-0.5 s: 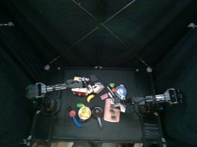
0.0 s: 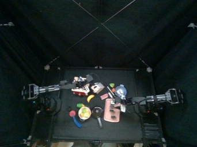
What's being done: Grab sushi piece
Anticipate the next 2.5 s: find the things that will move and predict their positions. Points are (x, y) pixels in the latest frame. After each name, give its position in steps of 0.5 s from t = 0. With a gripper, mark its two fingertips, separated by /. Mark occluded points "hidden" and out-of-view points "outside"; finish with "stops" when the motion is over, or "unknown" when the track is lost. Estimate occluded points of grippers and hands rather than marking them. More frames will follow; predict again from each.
robot's left gripper: (88, 84)/(91, 89) (85, 91)/(86, 97) (84, 95)/(85, 102) stops
robot's right gripper: (114, 108)/(114, 103) (112, 105)/(113, 100) (112, 105)/(113, 99) (112, 105)/(113, 99) (111, 105)/(111, 100) (110, 105)/(111, 99)

